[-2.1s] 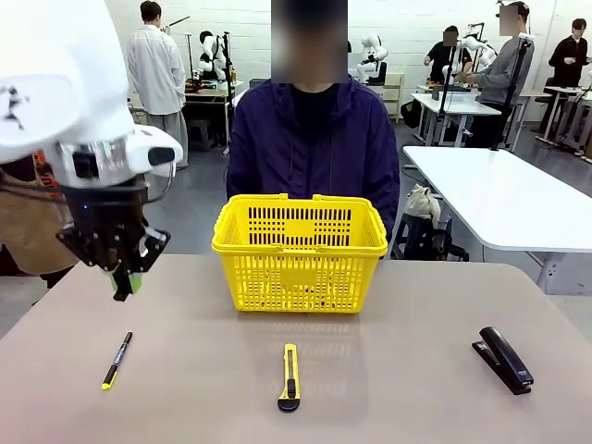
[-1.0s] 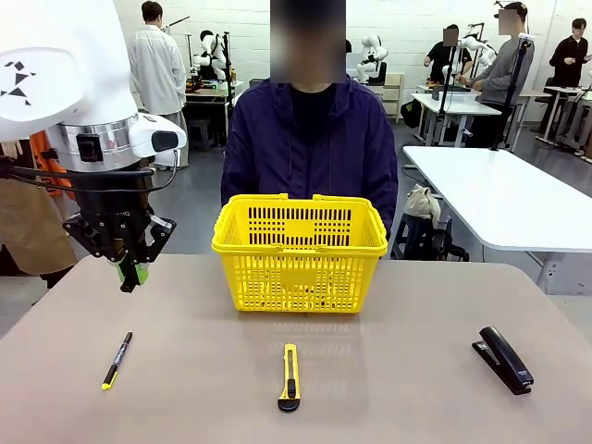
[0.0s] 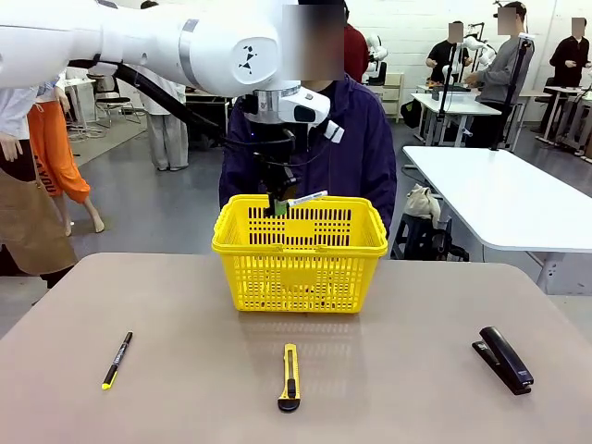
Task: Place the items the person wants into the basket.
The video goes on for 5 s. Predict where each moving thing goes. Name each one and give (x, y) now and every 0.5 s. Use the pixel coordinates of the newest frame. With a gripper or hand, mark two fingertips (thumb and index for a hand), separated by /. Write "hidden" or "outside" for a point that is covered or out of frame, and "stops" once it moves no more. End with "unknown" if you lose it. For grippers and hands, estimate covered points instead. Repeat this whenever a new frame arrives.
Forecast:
white marker with black cap: (296, 203) (293, 212) (294, 213) (293, 213) (287, 217) (291, 240) (293, 248) (298, 287) (300, 296) stops
robot's left gripper: (280, 213)/(277, 209) (272, 220)/(271, 216) (274, 220)/(273, 216) (274, 219)/(273, 215) (268, 222)/(268, 219) (272, 247)/(272, 243) (276, 253)/(275, 242) (276, 253)/(275, 241) (276, 250)/(274, 233) (267, 215)/(262, 199) (212, 184)/(203, 167)

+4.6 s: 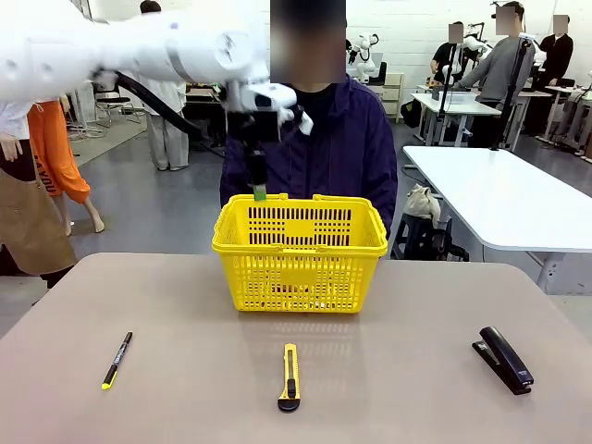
person's hand: outside outside outside outside outside outside outside outside outside (382, 245)/(388, 257) (458, 254)/(482, 265)
robot's left gripper: (260, 201)/(254, 186) (197, 191)/(188, 172) (163, 218)/(149, 197) (169, 219)/(154, 198) (169, 218)/(153, 197) (89, 201)/(97, 181) outside/(4, 205) outside stops

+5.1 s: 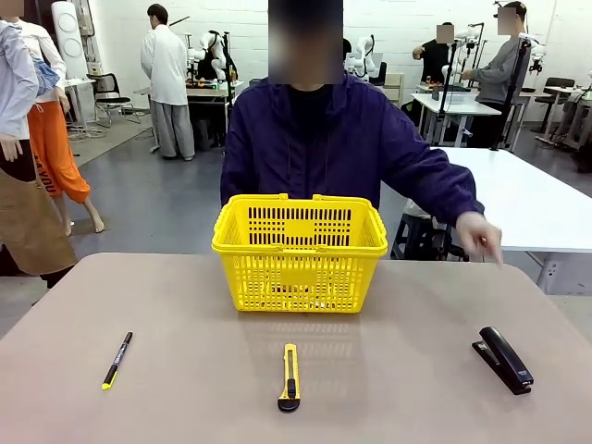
person's hand: (473, 256)/(501, 266) (461, 277)/(489, 304) (458, 269)/(487, 293) (453, 266)/(482, 290) (453, 267)/(480, 291) (453, 267)/(477, 293) stops
robot's right gripper: outside outside outside outside outside (554, 305)/(529, 316) (526, 312)/(497, 323) (515, 325)/(487, 336) stops

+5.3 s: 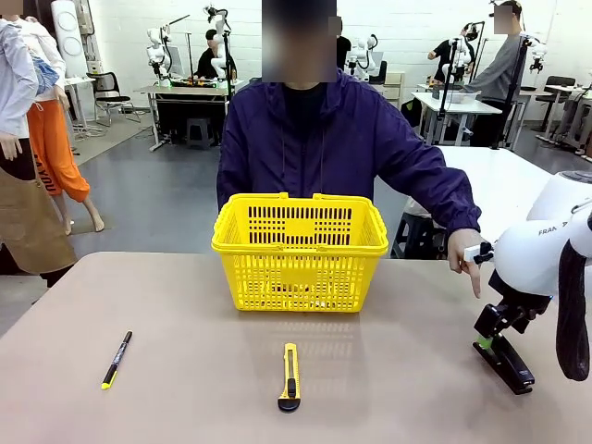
black stapler: (504, 361) (505, 361) (519, 357) (541, 333) (568, 242) (567, 210) (566, 205) (492, 189) (366, 165) (330, 192) (308, 209)
robot's right gripper: (516, 332)/(484, 345) (501, 341)/(495, 343) (505, 343)/(494, 348) (515, 336)/(505, 341) (566, 219)/(554, 224) (556, 194)/(543, 198) (560, 189)/(547, 193) (477, 164)/(469, 170) (346, 156)/(342, 161) (297, 192)/(294, 198) (296, 201)/(294, 207)

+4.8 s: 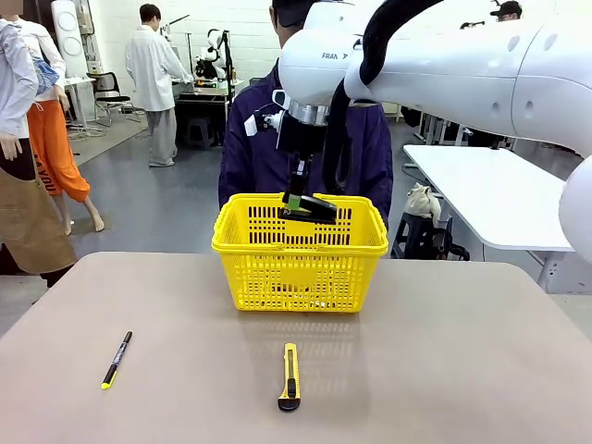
black stapler: (308, 209) (309, 210) (307, 222) (301, 247) (297, 263) (293, 278) (290, 294) stops
robot's right gripper: (295, 201)/(293, 208) (295, 202)/(293, 209) (293, 215)/(291, 222) (287, 242)/(286, 248) (287, 259)/(286, 266) (284, 254)/(282, 266) (285, 247)/(282, 265) (302, 206)/(300, 225) (399, 198)/(393, 222) (444, 241)/(431, 270) (444, 241)/(426, 267)

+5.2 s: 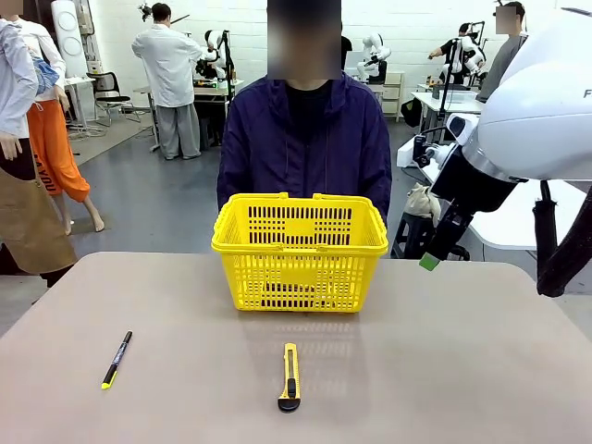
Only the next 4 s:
robot's right gripper: (443, 239)/(425, 266) (444, 239)/(426, 266) (520, 208)/(504, 233) outside outside outside outside outside outside

